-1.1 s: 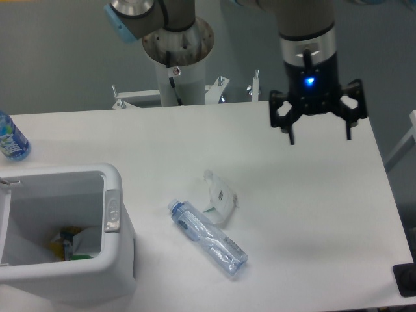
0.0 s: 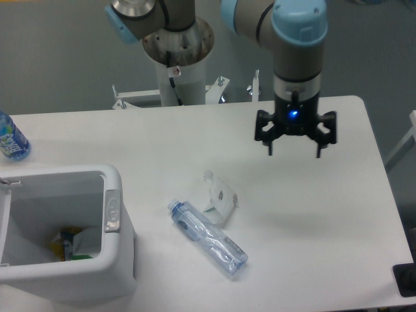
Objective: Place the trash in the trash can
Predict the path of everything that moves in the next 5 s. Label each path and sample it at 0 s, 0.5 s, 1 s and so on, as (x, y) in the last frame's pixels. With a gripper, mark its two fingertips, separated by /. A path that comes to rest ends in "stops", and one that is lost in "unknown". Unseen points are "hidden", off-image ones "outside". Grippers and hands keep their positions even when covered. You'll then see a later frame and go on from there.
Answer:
white plastic wrapper: (221, 199) (221, 199) (221, 199) (222, 198) (225, 194) (172, 192) (118, 191) (65, 189) (79, 225) (84, 237) (84, 239)
gripper: (317, 155)/(273, 153) (265, 169)/(228, 161) (236, 190)/(202, 180) (226, 201)/(210, 197) (230, 194)/(230, 194) (247, 187)/(247, 187) (210, 185)/(210, 185) (79, 165)/(77, 165) (92, 174)/(31, 161) (196, 197)/(148, 200) (259, 224)/(224, 239)

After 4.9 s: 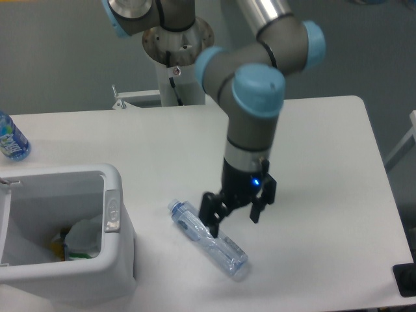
clear plastic bottle: (209, 239) (209, 239) (209, 239) (209, 239) (214, 232) (217, 228) (227, 230) (244, 232) (190, 214) (83, 209) (54, 224)
gripper: (255, 219)/(218, 232) (264, 239)/(232, 256) (260, 246)/(229, 262) (250, 254)/(219, 269) (246, 256)/(220, 269) (244, 258)/(224, 268) (255, 263)/(233, 272) (292, 267)/(265, 279) (227, 236)/(186, 241) (98, 240)/(53, 237) (63, 259)/(18, 254)

